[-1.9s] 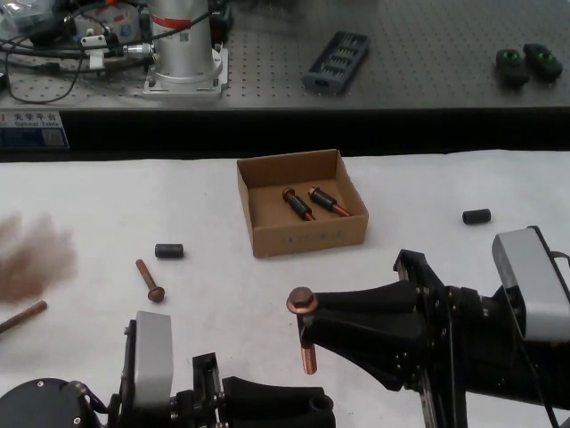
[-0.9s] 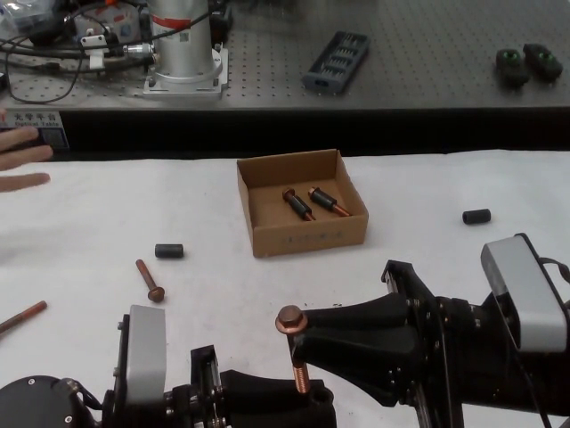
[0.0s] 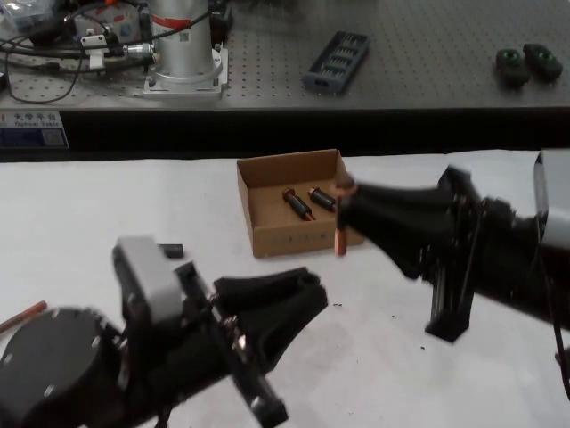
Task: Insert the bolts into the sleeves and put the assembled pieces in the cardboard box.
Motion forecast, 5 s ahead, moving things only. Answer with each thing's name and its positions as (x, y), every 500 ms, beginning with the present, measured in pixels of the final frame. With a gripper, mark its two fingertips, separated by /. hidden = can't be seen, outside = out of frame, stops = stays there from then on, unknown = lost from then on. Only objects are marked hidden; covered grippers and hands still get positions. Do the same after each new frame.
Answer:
copper bolt: (342, 216) (322, 210) (321, 210) (317, 211) (316, 215) (316, 218) (313, 218) (307, 234) (305, 243) (304, 275) (295, 266)
black sleeve: (309, 287) (321, 268) (311, 260) (312, 263) (313, 266) (313, 266) (313, 263) (304, 258) (303, 261) (305, 267) (296, 257)
left gripper: (305, 274)/(322, 294) (317, 257)/(331, 276) (308, 247)/(322, 267) (309, 249)/(323, 269) (310, 251)/(324, 272) (310, 251)/(324, 272) (310, 249)/(325, 269) (301, 244)/(316, 264) (300, 249)/(315, 268) (302, 251)/(317, 270) (291, 242)/(310, 259)
right gripper: (349, 192)/(340, 212) (330, 188)/(322, 208) (328, 188)/(319, 208) (324, 188)/(316, 208) (323, 191)/(315, 210) (322, 193)/(315, 212) (321, 194)/(313, 213) (317, 213)/(308, 231) (313, 223)/(306, 242) (319, 225)/(314, 242) (328, 204)/(315, 234)

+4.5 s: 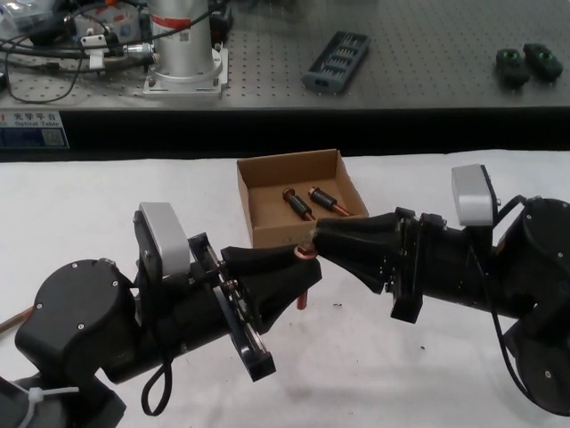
copper bolt: (304, 275) (295, 266) (273, 239) (230, 198) (241, 117) (254, 123) (264, 155) (273, 186) (275, 198) (263, 203) (248, 206)
black sleeve: (305, 267) (296, 257) (272, 229) (229, 189) hidden hidden hidden hidden hidden hidden (248, 206)
left gripper: (302, 251)/(317, 270) (291, 242)/(310, 259) (266, 216)/(286, 229) (226, 178)/(244, 187) (236, 94)/(254, 103) (248, 104)/(266, 111) (258, 140)/(275, 146) (267, 176)/(284, 180) (266, 187)/(288, 192) (261, 157)/(288, 163) (255, 118)/(287, 125)
right gripper: (319, 225)/(314, 242) (328, 204)/(315, 234) (391, 176)/(382, 192) (395, 172)/(387, 189) (400, 171)/(391, 187) stops

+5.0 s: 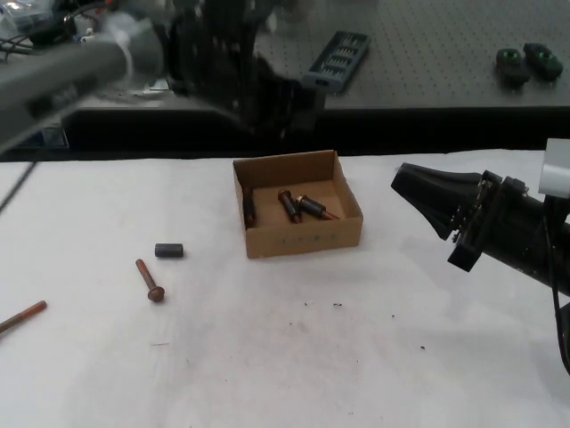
left gripper: (255, 118)/(287, 125) (223, 58)/(254, 71) (184, 151)/(207, 162) (145, 243)/(159, 252) (113, 282)/(126, 291) (87, 314)/(99, 322) (87, 317)/(99, 325) (87, 320)/(100, 328) (87, 318)/(100, 327) stops
right gripper: (403, 168)/(394, 185) (403, 168)/(394, 185) (391, 176)/(382, 193) (379, 184)/(370, 202) (323, 191)/(316, 208) (296, 197)/(291, 214) (385, 198)/(383, 222) (474, 200)/(475, 230) (484, 202)/(486, 232) (475, 204)/(477, 232) (475, 204)/(477, 231)

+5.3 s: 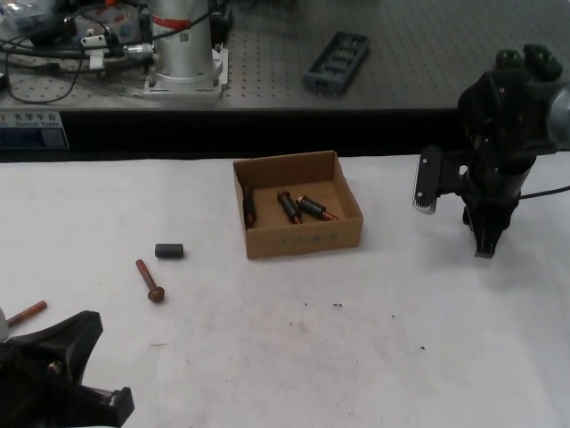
right gripper: (475, 204)/(477, 231) (485, 184)/(490, 210) (495, 164)/(503, 189) (507, 166)/(519, 188) (498, 188)/(511, 203) (490, 200)/(502, 214) (484, 204)/(493, 221) (479, 207)/(486, 226) (475, 209)/(482, 228) (471, 210)/(478, 230) (470, 217)/(475, 234)

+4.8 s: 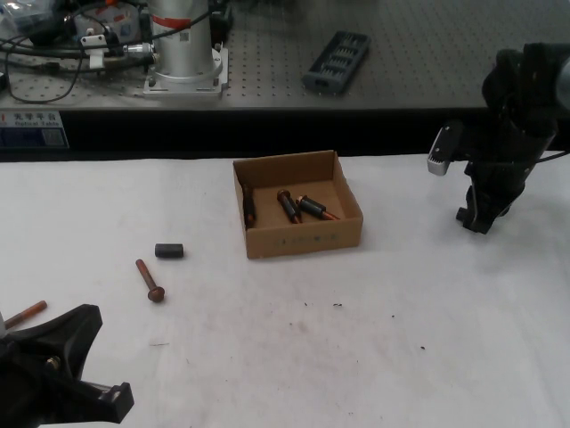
black sleeve: (468, 217) (468, 229) (404, 196) (351, 188) (313, 230) (330, 236) (339, 237) (341, 238) (344, 239) stops
left gripper: (86, 308)/(99, 317) (86, 308)/(99, 317) (93, 310)/(105, 319) (97, 311)/(110, 320) (101, 313)/(114, 322) (120, 240)/(132, 249) (91, 244)/(103, 259) (50, 271)/(61, 295) (8, 298)/(19, 330) (13, 297)/(25, 330) (10, 309)/(21, 334)
right gripper: (470, 212)/(476, 230) (470, 224)/(473, 241) (408, 192)/(407, 211) (356, 184)/(351, 207) (318, 226)/(307, 252) (334, 233)/(319, 258) (342, 234)/(326, 258) (345, 235)/(328, 258) (348, 236)/(331, 259) stops

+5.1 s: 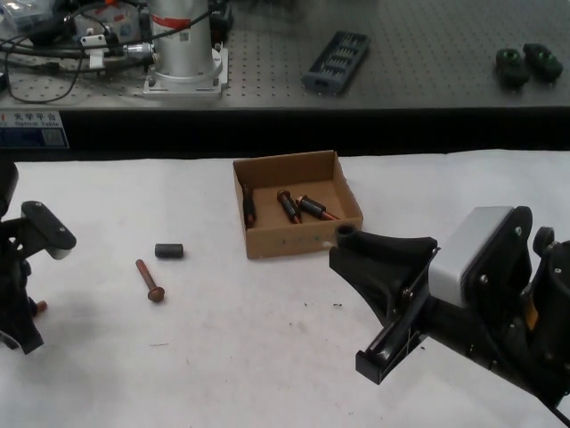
copper bolt: (18, 319) (24, 324) hidden hidden (169, 340) hidden (159, 387) (159, 387) (159, 387) (159, 387) (164, 382)
left gripper: (9, 312)/(20, 335) (14, 320)/(23, 336) (53, 321)/(56, 334) (113, 317)/(110, 330) (167, 328)/(156, 341) (160, 362)/(145, 379) (163, 355)/(129, 397) (164, 309)/(143, 355) (166, 322)/(142, 363) (169, 352)/(136, 389) (184, 354)/(145, 392)

